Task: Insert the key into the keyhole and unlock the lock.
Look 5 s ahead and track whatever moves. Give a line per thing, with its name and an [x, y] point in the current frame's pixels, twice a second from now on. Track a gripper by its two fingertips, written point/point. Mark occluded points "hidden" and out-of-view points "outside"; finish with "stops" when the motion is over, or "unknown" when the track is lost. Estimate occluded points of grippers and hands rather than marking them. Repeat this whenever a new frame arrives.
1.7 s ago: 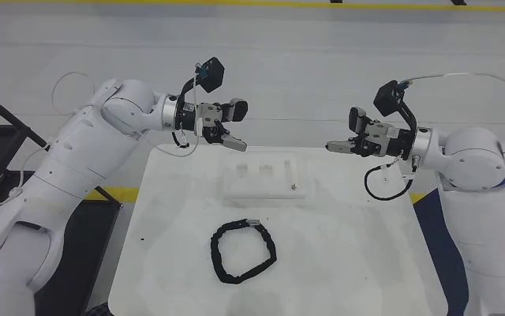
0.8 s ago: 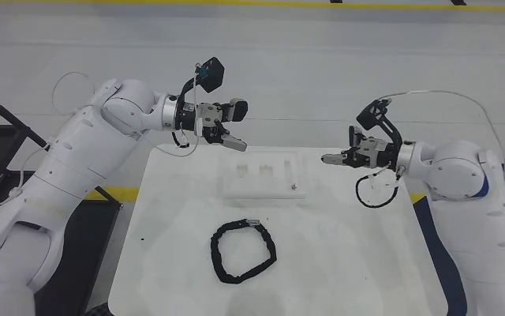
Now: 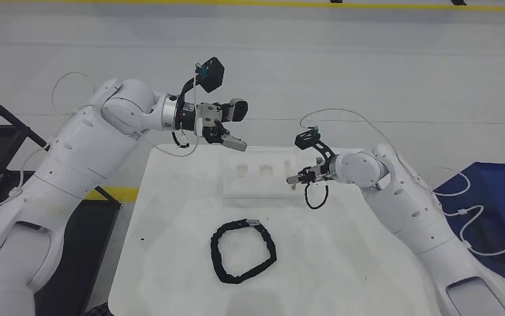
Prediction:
small silver key: [294, 187] [294, 187] [294, 187] [294, 187] [294, 187] [294, 187] hidden hidden [296, 174] [308, 167] [345, 151]
right gripper: [315, 161]/[287, 181] [307, 173]/[279, 188] [303, 179]/[275, 191] [301, 182]/[274, 191] [299, 184]/[278, 190] [296, 184]/[287, 187] [295, 184]/[290, 185] [295, 177]/[290, 179] [299, 171]/[295, 173] [311, 164]/[308, 166] [349, 152]/[346, 149]

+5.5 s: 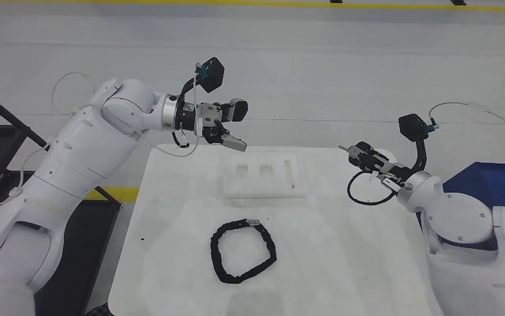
small silver key: [347, 150] [347, 150] [347, 150] [347, 150] [347, 150] [340, 155] [334, 159] [328, 166] [325, 169] stops
left gripper: [246, 105]/[245, 148] [246, 105]/[245, 148] [246, 105]/[245, 148] [249, 111]/[249, 142] [252, 118]/[252, 135] [252, 147]/[252, 155] [252, 161]/[251, 166] [249, 177]/[248, 181] [247, 193]/[246, 199] [248, 204]/[245, 214] [249, 213]/[245, 226]
right gripper: [350, 152]/[349, 149] [350, 152]/[349, 149] [350, 152]/[349, 149] [350, 152]/[349, 149] [350, 152]/[349, 149] [343, 156]/[341, 154] [337, 161]/[335, 158] [331, 167]/[328, 165] [327, 171]/[325, 168] stops

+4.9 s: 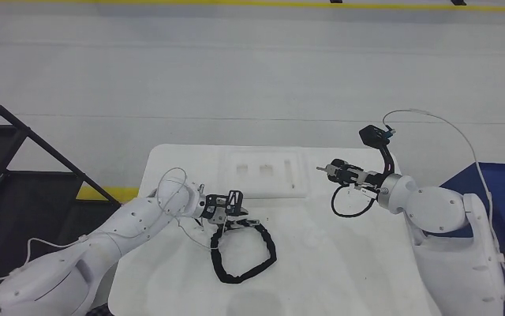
small silver key: [325, 169] [325, 169] [325, 169] [325, 169] [315, 179] [306, 193] [316, 191] [317, 194] [314, 195] [309, 194] [305, 193]
black chain lock: [243, 250] [243, 250] [243, 251] [248, 240] [259, 220] [269, 207] [269, 213] [273, 206] [279, 202] stops
left gripper: [248, 213]/[245, 226] [252, 214]/[248, 228] [253, 221]/[251, 228] [261, 206]/[260, 215] [270, 190]/[269, 200] [277, 181]/[276, 192] [279, 184]/[278, 196] [281, 185]/[280, 197] [284, 181]/[284, 193] stops
right gripper: [327, 171]/[325, 168] [327, 171]/[325, 168] [327, 171]/[325, 168] [327, 171]/[325, 168] [318, 181]/[315, 178] [309, 194]/[306, 191] [319, 191]/[316, 188] [320, 195]/[318, 191] [316, 195]/[314, 193] [312, 194]/[310, 192] [309, 193]/[306, 191]

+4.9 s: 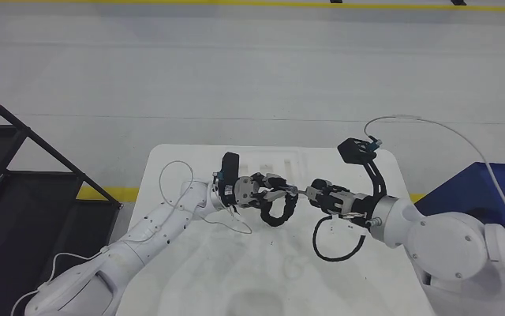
right gripper: [309, 194]/[306, 191] [309, 192]/[305, 190] [306, 195]/[303, 193] [305, 202]/[303, 200] [307, 200]/[304, 197] [307, 200]/[304, 198] [306, 201]/[303, 199] [304, 202]/[301, 200] [311, 194]/[292, 194] [329, 176]/[291, 200] [330, 179]/[297, 215]

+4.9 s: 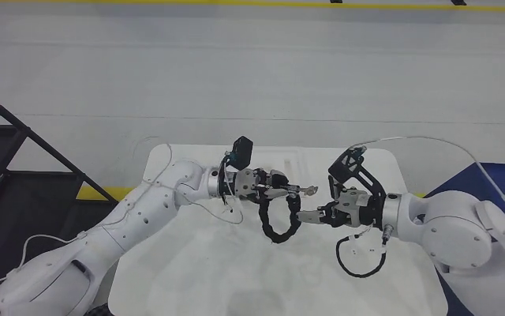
small silver key: [307, 190] [301, 194] [304, 202] [304, 202] [305, 197] [306, 196] [304, 201] [301, 226] [295, 244] [295, 250] [296, 250]
black chain lock: [280, 213] [267, 206] [272, 217] [273, 218] [273, 216] [270, 220] [270, 224] [264, 233] [263, 238] [263, 242] [263, 243]
left gripper: [288, 180]/[288, 193] [281, 182]/[281, 194] [284, 191]/[283, 202] [285, 191]/[284, 203] [286, 188]/[285, 201] [286, 190]/[285, 202] [283, 197]/[282, 207] [281, 219]/[279, 228] [280, 238]/[277, 246] [273, 189]/[272, 217] [263, 132]/[263, 177]
right gripper: [330, 179]/[297, 216] [333, 179]/[298, 214] [320, 174]/[304, 227] [304, 188]/[300, 212] [304, 191]/[302, 199] [308, 185]/[302, 194] [320, 170]/[297, 193] [337, 164]/[301, 196] [333, 165]/[298, 198] [330, 149]/[301, 189] [330, 123]/[308, 168]

